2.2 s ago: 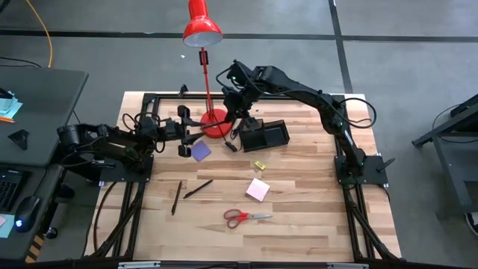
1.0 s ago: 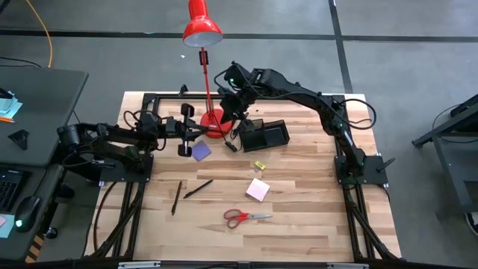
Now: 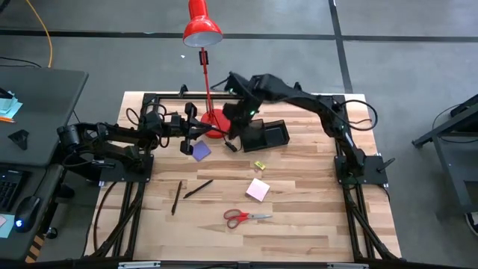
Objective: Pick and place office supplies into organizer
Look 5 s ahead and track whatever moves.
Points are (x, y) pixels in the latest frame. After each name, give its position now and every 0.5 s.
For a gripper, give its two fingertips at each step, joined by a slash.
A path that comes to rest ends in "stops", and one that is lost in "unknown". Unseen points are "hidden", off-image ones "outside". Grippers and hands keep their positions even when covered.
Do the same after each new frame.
black pen: (214, 129) (214, 127) (214, 126) (231, 124) (250, 124) (252, 129) stops
robot's left gripper: (212, 126)/(211, 128) (211, 124)/(211, 126) (214, 123)/(214, 124) (234, 111)/(234, 112) (253, 117)/(253, 118) (254, 119)/(254, 121) (254, 117)/(255, 120) (255, 140)/(255, 142) (251, 164)/(251, 166) (233, 180)/(234, 183) (213, 183)/(214, 185)
robot's right gripper: (229, 141)/(229, 140) (228, 91)/(228, 91) (257, 101)/(257, 101) (274, 118)/(274, 118) (273, 126)/(273, 126) (272, 130)/(272, 130) (273, 132)/(273, 132) (272, 147)/(272, 147) (265, 151)/(265, 151) stops

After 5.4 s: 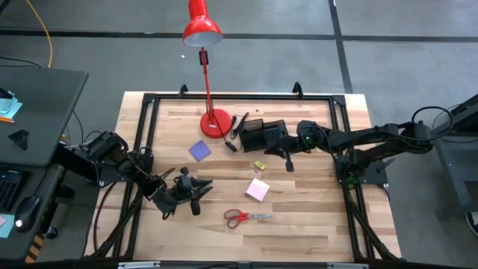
black pen: (198, 189) (198, 189) (198, 189) (198, 189) (199, 188) (202, 187) (215, 190) (224, 191) (236, 190) (245, 191) (247, 191)
robot's left gripper: (210, 182)/(212, 187) (206, 181)/(208, 186) (203, 181)/(205, 186) (202, 178)/(205, 183) (202, 181)/(203, 183) (206, 183)/(207, 183) (222, 187)/(222, 188) (229, 188)/(229, 189) (234, 184)/(234, 186) (239, 182)/(239, 184) (242, 181)/(242, 182)
robot's right gripper: (263, 153)/(263, 153) (264, 155)/(264, 155) (264, 160)/(264, 160) (263, 159)/(263, 159) (263, 158)/(263, 158) (263, 158)/(263, 158) (263, 158)/(263, 158) (262, 157)/(262, 157) (264, 161)/(263, 157) (266, 176)/(264, 168) (257, 184)/(253, 178)

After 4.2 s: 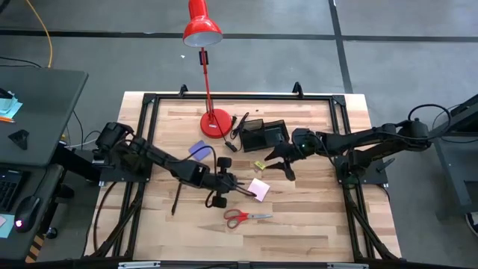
robot's left gripper: (236, 183)/(236, 184) (242, 182)/(241, 183) (242, 181)/(241, 183) (242, 182)/(242, 183) (243, 181)/(243, 182) (244, 181)/(243, 182) (244, 180)/(243, 182) (244, 179)/(243, 181) (242, 170)/(242, 172) (218, 156)/(219, 159) (207, 162)/(208, 164)
robot's right gripper: (265, 168)/(263, 161) (265, 181)/(262, 175) (253, 184)/(250, 178) (251, 185)/(248, 179) (250, 186)/(247, 180) (247, 185)/(244, 179) (243, 187)/(241, 183) (243, 185)/(242, 185) (241, 181)/(241, 180) (241, 177)/(241, 177) (241, 174)/(241, 173)

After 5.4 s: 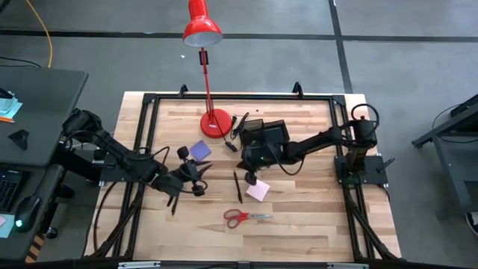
black pen: (238, 187) (238, 187) (238, 187) (238, 187) (238, 187) (238, 187) (236, 187) (234, 188) (236, 187) (242, 180) (243, 179)
robot's left gripper: (211, 162)/(212, 164) (211, 163)/(211, 165) (213, 165)/(213, 167) (212, 163)/(212, 165) (212, 165)/(212, 167) (212, 167)/(212, 169) (212, 167)/(213, 169) (213, 169)/(213, 171) (215, 176)/(215, 178) (220, 177)/(217, 187) (225, 176)/(221, 186)
robot's right gripper: (236, 167)/(236, 167) (236, 175)/(239, 170) (236, 184)/(239, 177) (231, 180)/(235, 174) (227, 185)/(233, 179) (233, 194)/(239, 188) (236, 198)/(240, 193) (239, 197)/(240, 196) (245, 191)/(246, 190) (248, 190)/(248, 190) (251, 190)/(252, 186)

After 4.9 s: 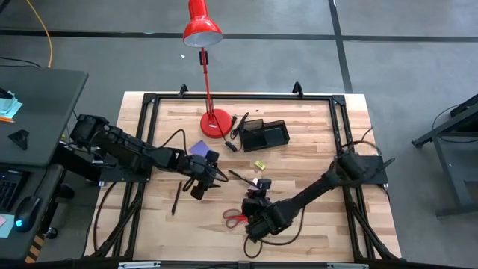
black pen: (243, 179) (243, 179) (243, 179) (243, 179) (243, 179) (243, 179) (243, 179) (243, 179) (245, 177) (251, 172) (261, 167)
robot's left gripper: (224, 175)/(220, 185) (234, 182)/(228, 190) (244, 183)/(239, 189) (246, 182)/(242, 188) (246, 180)/(242, 186) (245, 177)/(242, 183) (247, 175)/(244, 181) (245, 177)/(242, 183) (246, 180)/(245, 181) (253, 172)/(253, 173) (265, 167)/(265, 168)
robot's right gripper: (248, 191)/(249, 189) (260, 193)/(264, 185) (271, 197)/(276, 189) (273, 225)/(277, 216) (275, 223)/(274, 216) (282, 212)/(280, 205) (280, 211)/(279, 204) (280, 212)/(279, 204) (276, 206)/(275, 199) (275, 204)/(274, 198) (276, 186)/(277, 180)

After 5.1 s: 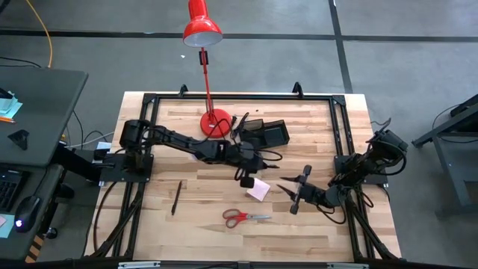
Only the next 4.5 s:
black pen: (263, 166) (251, 167) (251, 167) (252, 167) (252, 162) (256, 148) (260, 131) (254, 126) (250, 130) (250, 131)
robot's left gripper: (266, 166)/(266, 167) (256, 168)/(256, 169) (253, 167)/(253, 168) (253, 167)/(253, 168) (253, 162)/(253, 165) (241, 149)/(243, 157) (234, 160)/(235, 167) stops
robot's right gripper: (277, 184)/(279, 178) (272, 179)/(274, 172) (258, 171)/(258, 165) (255, 171)/(255, 165) (255, 164)/(256, 162) (257, 146)/(258, 145) (261, 125)/(262, 124) (257, 116)/(257, 115) (249, 122)/(252, 118) (242, 144)/(243, 135)

